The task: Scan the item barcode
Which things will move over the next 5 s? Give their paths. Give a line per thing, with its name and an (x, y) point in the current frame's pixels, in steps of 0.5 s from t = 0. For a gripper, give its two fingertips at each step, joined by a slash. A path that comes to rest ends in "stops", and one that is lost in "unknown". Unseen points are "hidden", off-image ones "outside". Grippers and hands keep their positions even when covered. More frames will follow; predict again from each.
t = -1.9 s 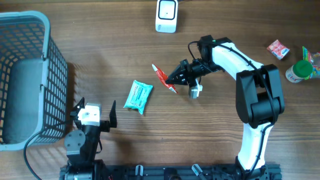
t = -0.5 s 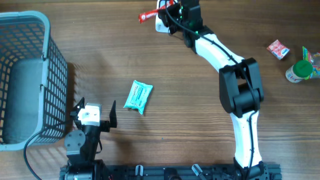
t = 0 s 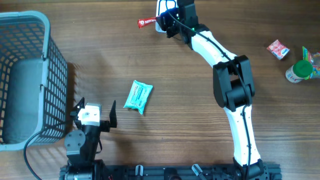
red stick sachet: (154, 20) (200, 40) (257, 64) (274, 69) stops
teal wipes packet: (138, 96) (138, 96) (138, 96) (138, 96) (138, 96) (138, 96) (140, 97) (151, 98) (170, 92) (181, 89) (177, 87)
robot's right gripper: (156, 18)/(156, 19) (207, 35)/(207, 35) (268, 62)/(268, 62) (256, 43)/(272, 56) (151, 63)/(174, 70) (132, 78)/(151, 86) (129, 95)/(151, 99) (157, 95)/(171, 98) (166, 75)/(186, 81) (170, 77)/(182, 87) (178, 89)/(181, 92)

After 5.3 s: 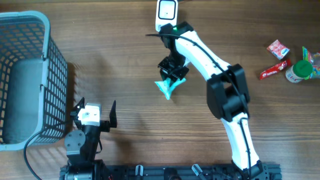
teal wipes packet: (170, 84) (131, 61) (119, 47) (124, 58) (159, 45) hidden hidden (243, 21) (275, 35) (297, 44) (297, 44)
robot's right gripper: (165, 83)/(169, 85) (122, 57)/(124, 59) (115, 48)/(115, 49) (121, 60)/(122, 62) (158, 43)/(162, 43) (160, 6)/(164, 6) (180, 22)/(184, 22) (277, 14)/(281, 16) (296, 37)/(310, 49) outside (297, 66)/outside

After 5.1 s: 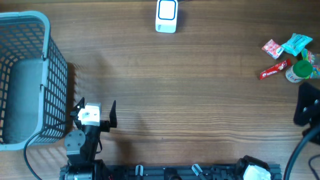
robot's right gripper: (305, 82)/outside (307, 90)/outside (302, 136)/outside (262, 130)/outside (241, 107)/(284, 91) (229, 100)/(266, 87) (228, 97)/(263, 87) (222, 94)/(252, 85) (218, 97)/(246, 89) stops

